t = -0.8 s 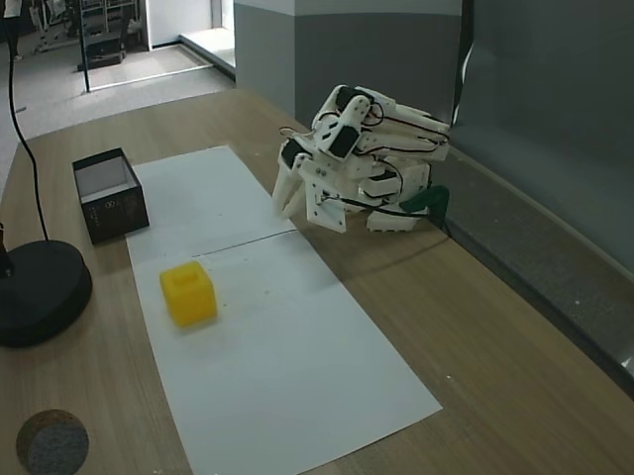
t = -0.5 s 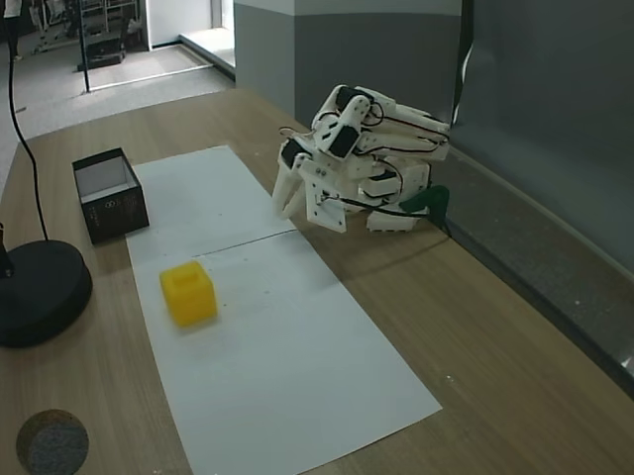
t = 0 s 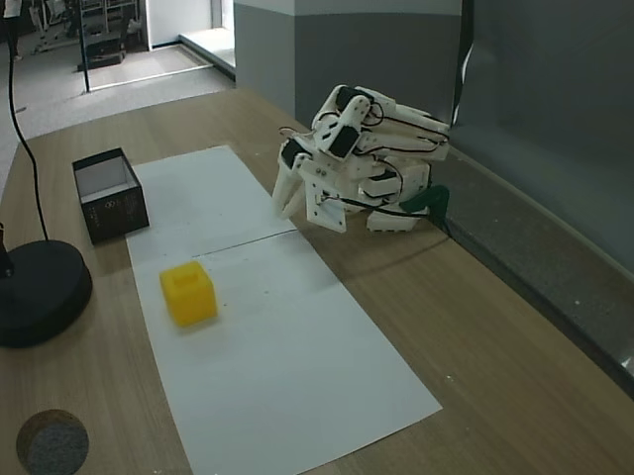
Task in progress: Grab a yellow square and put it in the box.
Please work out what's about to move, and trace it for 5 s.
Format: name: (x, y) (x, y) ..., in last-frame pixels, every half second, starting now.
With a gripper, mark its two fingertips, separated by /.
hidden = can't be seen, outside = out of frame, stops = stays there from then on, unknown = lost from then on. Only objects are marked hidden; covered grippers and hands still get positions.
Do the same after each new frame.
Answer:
gripper: (281, 219)/(281, 219) (281, 219)/(281, 219) (282, 221)/(282, 221) (292, 234)/(292, 234) (275, 176)/(274, 172) (234, 94)/(231, 49) (212, 98)/(190, 37) (219, 207)/(153, 207) (216, 267)/(155, 288) (217, 287)/(157, 313) (205, 286)/(179, 295)

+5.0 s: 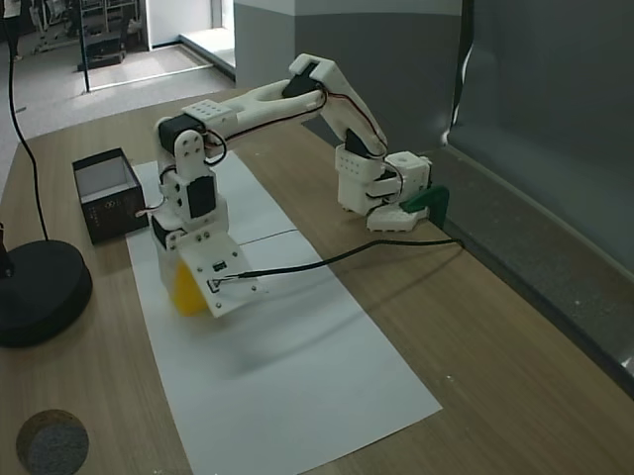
yellow block: (193, 284) (135, 194) (100, 158) (101, 190) (102, 197) stops
gripper: (205, 286)/(179, 295) (102, 109)/(87, 95) (106, 168)/(89, 157) (108, 180)/(75, 161) (117, 70)/(117, 70) outside outside (278, 18)/(278, 17) (259, 86)/(259, 86) (250, 142)/(250, 142) (263, 213)/(263, 213)

